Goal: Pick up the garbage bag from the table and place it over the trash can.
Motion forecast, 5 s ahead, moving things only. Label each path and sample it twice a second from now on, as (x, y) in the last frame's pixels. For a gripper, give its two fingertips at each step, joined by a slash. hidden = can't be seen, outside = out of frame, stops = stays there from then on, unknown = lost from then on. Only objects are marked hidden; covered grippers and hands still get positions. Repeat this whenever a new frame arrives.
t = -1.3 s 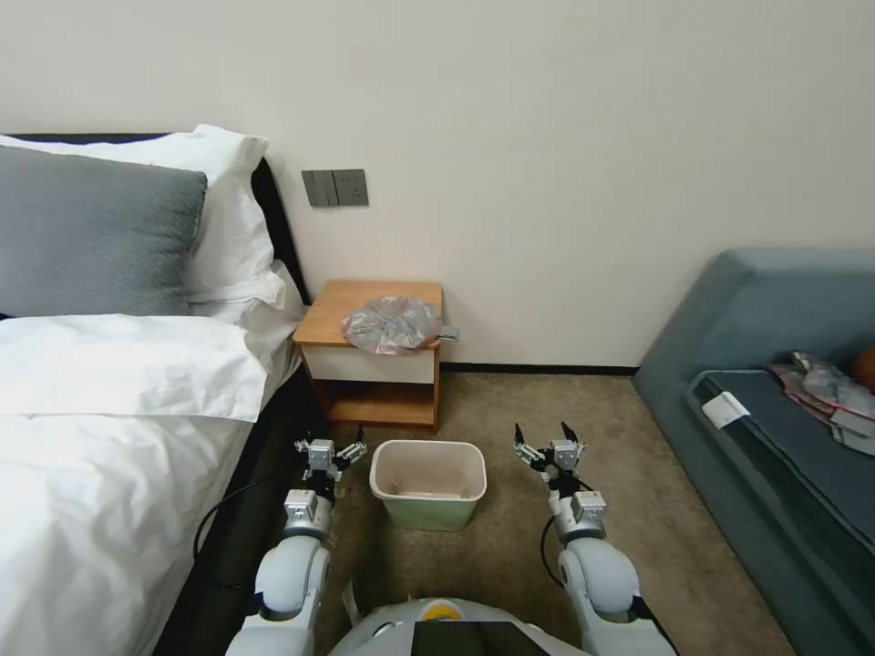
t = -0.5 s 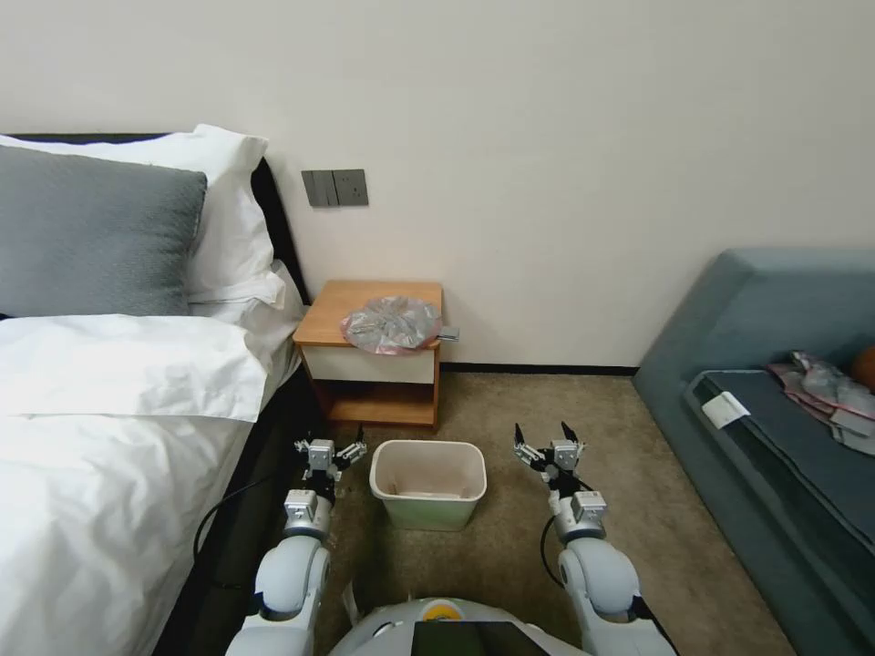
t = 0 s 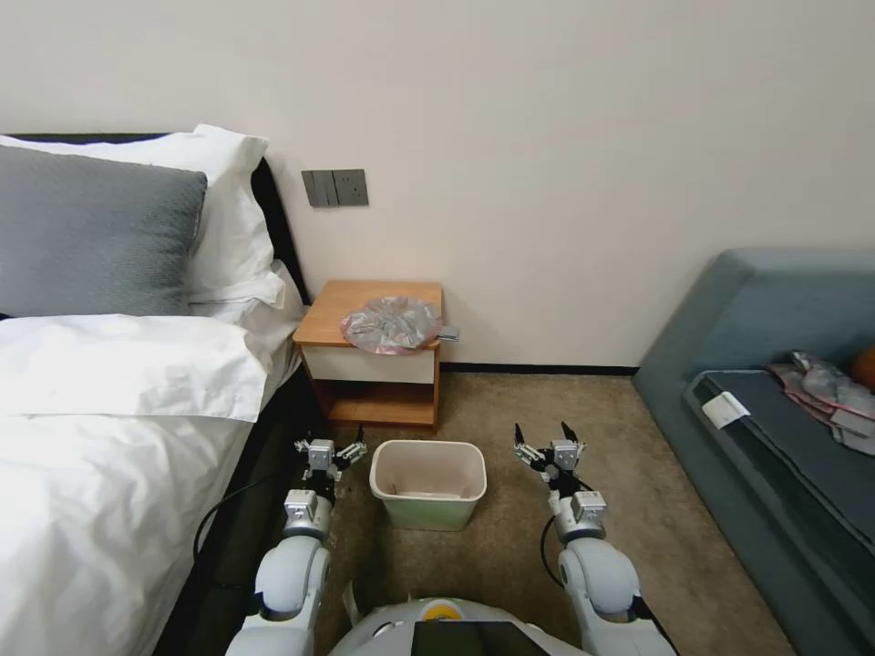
gray garbage bag: (394, 325) (394, 325) (394, 325) (394, 325) (394, 325) (394, 325) (394, 325) (394, 325) (394, 329) (390, 350) (387, 386)
robot's left gripper: (317, 421)/(362, 423) (286, 405)/(332, 399) (302, 406)/(345, 398) (320, 415)/(361, 410) (310, 414)/(352, 410) (306, 416)/(349, 410) (305, 415)/(348, 409) (304, 414)/(347, 409) (302, 416)/(345, 409) (290, 412)/(333, 403) (285, 406)/(327, 395)
robot's right gripper: (562, 423)/(517, 425) (568, 416)/(517, 418) (562, 393)/(509, 403) (532, 341)/(492, 367) (490, 331)/(465, 362) (465, 315)/(449, 347) (454, 320)/(445, 342) (448, 331)/(447, 334) (450, 330)/(449, 331) (450, 347)/(450, 347) (448, 389)/(448, 389)

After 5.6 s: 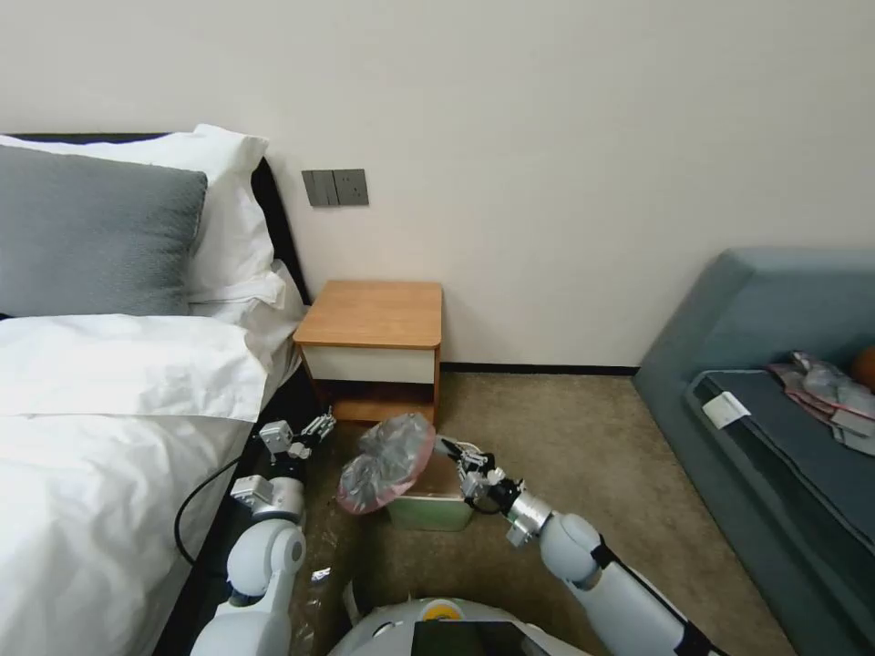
robot's left gripper: (286, 405)/(328, 394) (295, 405)/(337, 395) (303, 406)/(345, 397) (323, 417)/(363, 412) (361, 432)/(398, 434) (359, 460)/(395, 458) (364, 461)/(395, 449) (355, 470)/(387, 459) (365, 471)/(397, 464) (368, 467)/(386, 463) (378, 469)/(383, 468)
robot's right gripper: (443, 443)/(443, 443) (451, 451)/(449, 455) (476, 443)/(464, 469) (505, 417)/(480, 457) (505, 412)/(475, 449) (502, 417)/(473, 454) stops

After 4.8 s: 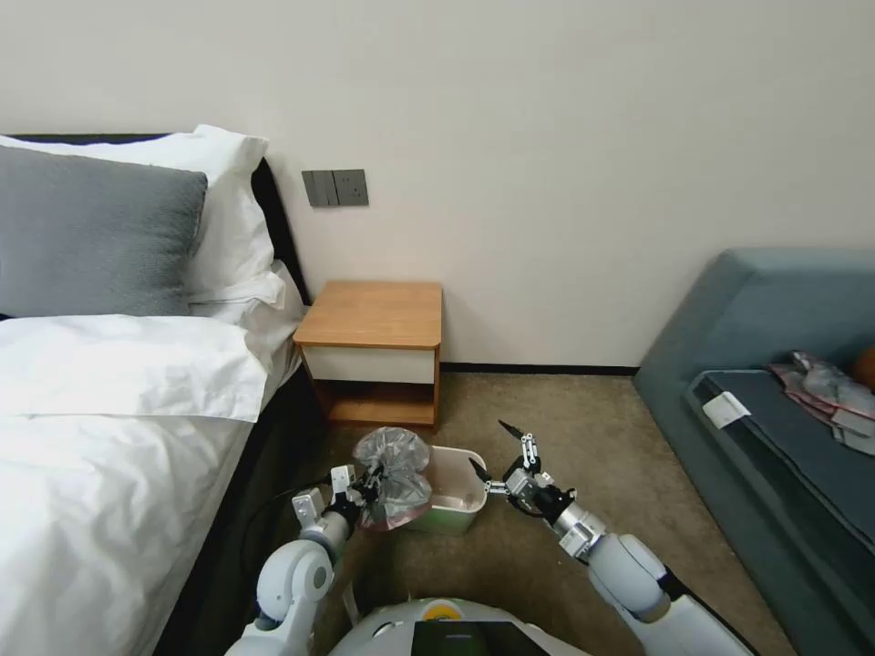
gray garbage bag: (392, 478) (390, 464) (388, 449) (386, 435) (386, 434) (387, 433) (392, 430) (398, 425) (404, 420) (410, 417) (412, 418)
pale green trash can: (429, 488) (428, 470) (427, 452) (425, 435) (426, 435) (426, 435) (424, 433) (421, 431) (418, 428) (416, 423) (412, 421)
robot's left gripper: (378, 469)/(383, 468) (372, 461)/(376, 460) (361, 424)/(366, 424) (366, 422)/(371, 421) (367, 421)/(371, 420) (367, 421)/(371, 421) (366, 421)/(371, 421) (364, 421)/(368, 421) (362, 421)/(367, 421) (359, 418)/(364, 417) (354, 412)/(358, 412)
robot's right gripper: (499, 423)/(470, 460) (499, 417)/(466, 454) (455, 412)/(413, 429) (429, 417)/(390, 429) (432, 413)/(396, 421) (419, 411)/(403, 415) (413, 414)/(412, 414) (427, 400)/(427, 400) (451, 384)/(451, 384) (473, 385)/(473, 385) (484, 389)/(480, 390)

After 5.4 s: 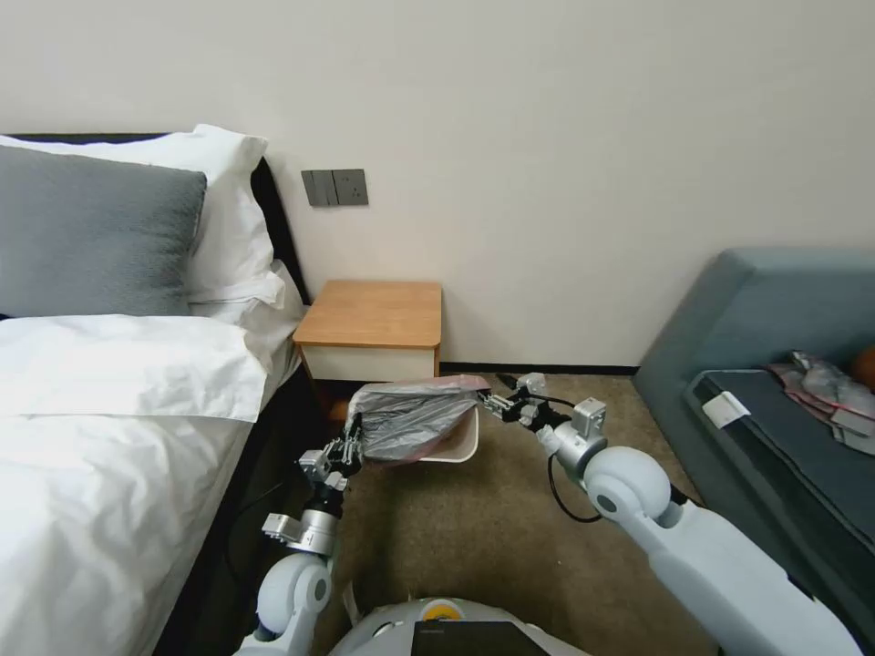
gray garbage bag: (413, 417) (413, 416) (413, 415) (413, 415) (415, 416) (419, 417) (424, 418) (418, 413) (402, 405) stops
pale green trash can: (413, 422) (412, 420) (411, 417) (410, 415) (411, 415) (415, 417) (424, 422) (417, 415) (403, 405) stops
robot's left gripper: (354, 414)/(359, 414) (359, 414)/(363, 414) (354, 404)/(358, 403) (346, 401)/(350, 400) (350, 404)/(354, 403) (357, 405)/(362, 405) (364, 408)/(368, 408) (352, 396)/(356, 396) (338, 395)/(341, 394) (346, 394)/(350, 393) (346, 394)/(350, 393)
robot's right gripper: (496, 375)/(473, 385) (515, 368)/(478, 383) (525, 376)/(488, 392) (523, 368)/(484, 390) (506, 370)/(467, 392) (507, 371)/(470, 393) (518, 365)/(480, 385) (531, 365)/(493, 384) (529, 354)/(483, 370) (466, 402)/(432, 394) (452, 408)/(416, 394)

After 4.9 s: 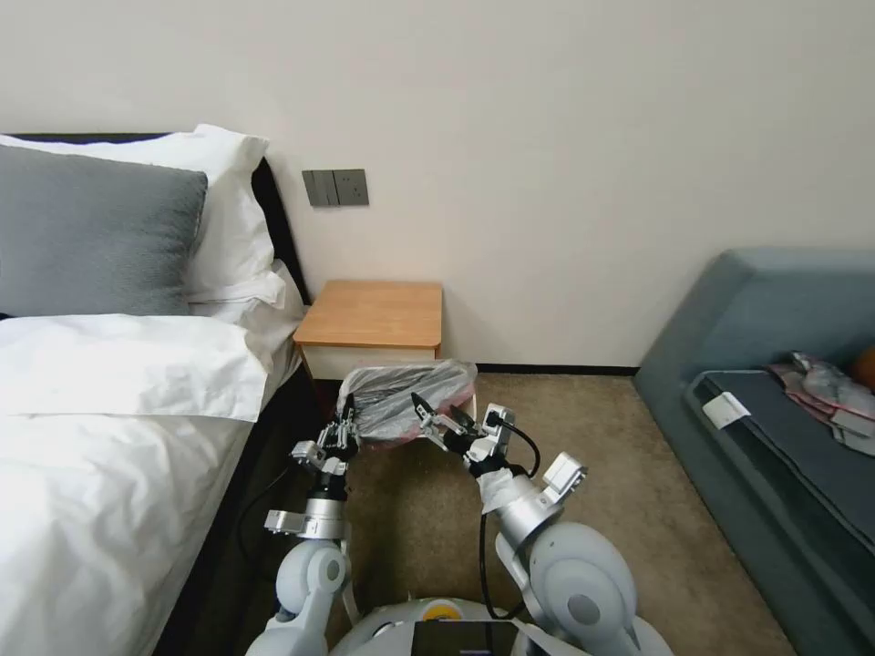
robot's right gripper: (451, 407)/(414, 395) (454, 412)/(417, 397) (459, 411)/(422, 397) (449, 402)/(420, 391) (439, 394)/(431, 392) (438, 397)/(438, 397) (455, 406)/(455, 406) (463, 412)/(463, 412) (466, 416)/(466, 416) (472, 419)/(472, 419) (484, 419)/(475, 420)

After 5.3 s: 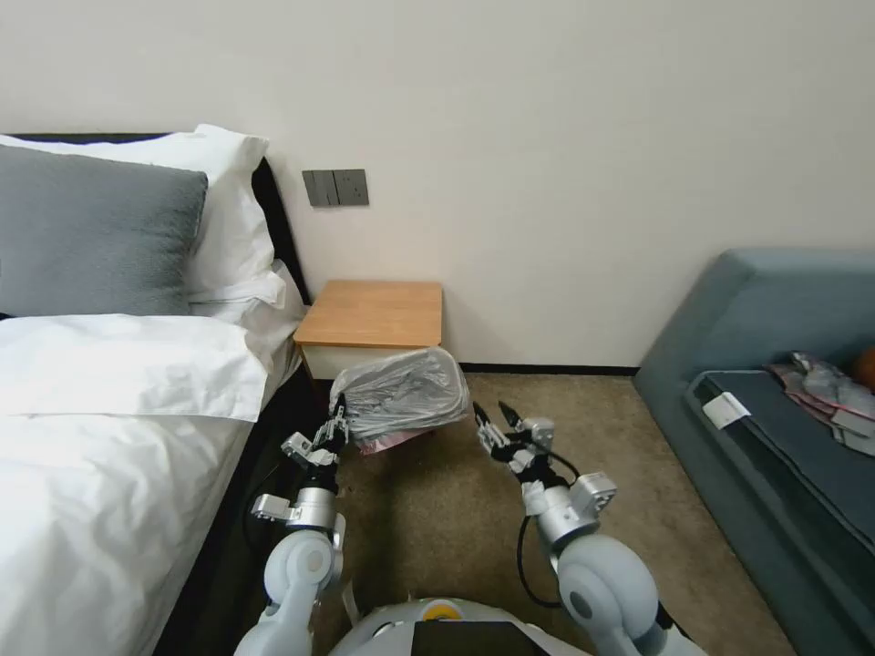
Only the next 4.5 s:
robot's right gripper: (499, 407)/(475, 409) (507, 387)/(489, 366) (481, 391)/(468, 371) (474, 390)/(461, 370) (481, 387)/(468, 367) (472, 388)/(460, 370) (466, 383)/(457, 371) (461, 377)/(459, 375) stops

